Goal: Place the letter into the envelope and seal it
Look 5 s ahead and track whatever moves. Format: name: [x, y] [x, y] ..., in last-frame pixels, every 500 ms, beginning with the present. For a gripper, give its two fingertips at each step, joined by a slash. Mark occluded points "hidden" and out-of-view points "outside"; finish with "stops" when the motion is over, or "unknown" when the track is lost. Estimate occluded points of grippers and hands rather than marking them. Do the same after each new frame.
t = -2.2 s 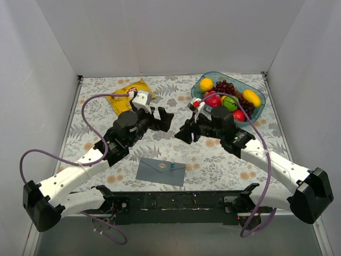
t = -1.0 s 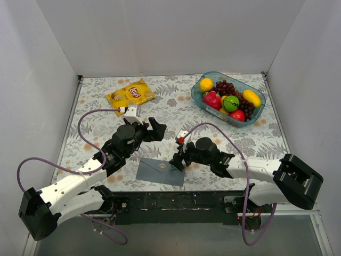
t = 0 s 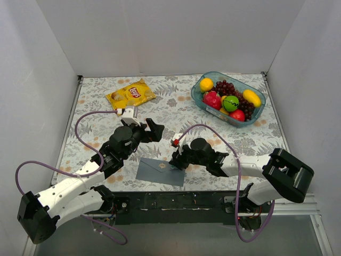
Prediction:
green and white glue stick: [173, 165] [173, 162] [174, 156] [166, 139] [157, 128] [152, 126] [146, 124] stops
robot's left gripper: [146, 124]/[163, 125] [146, 126]/[162, 126] [153, 139]/[163, 140] [137, 123]/[146, 121] [128, 125]/[141, 120] [117, 126]/[133, 117] stops
robot's right gripper: [169, 162]/[171, 157] [169, 157]/[171, 155] [171, 150]/[173, 148] [167, 138]/[170, 136] [146, 114]/[148, 112] [144, 120]/[146, 118] [143, 121]/[145, 119] stops

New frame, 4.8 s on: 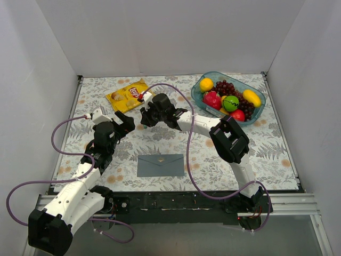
green and white glue stick: [145, 125] [145, 125] [145, 125] [145, 125] hidden hidden hidden hidden [160, 127] [181, 126] [190, 128]
robot's right gripper: [142, 122]/[143, 120] [142, 123]/[143, 121] [142, 122]/[143, 121] [142, 121]/[143, 120] [145, 124]/[146, 122] [145, 125]/[146, 122] [141, 125]/[142, 123] [139, 125]/[140, 122] [158, 118]/[160, 116] [182, 122]/[185, 120] [186, 131]/[188, 129]

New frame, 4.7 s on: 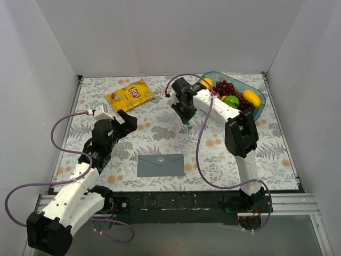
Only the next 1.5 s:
green and white glue stick: [188, 125] [190, 129] [192, 132] [194, 134]
robot's right gripper: [184, 123]/[186, 122] [186, 131]/[188, 129] [183, 137]/[190, 131] [180, 131]/[190, 125]

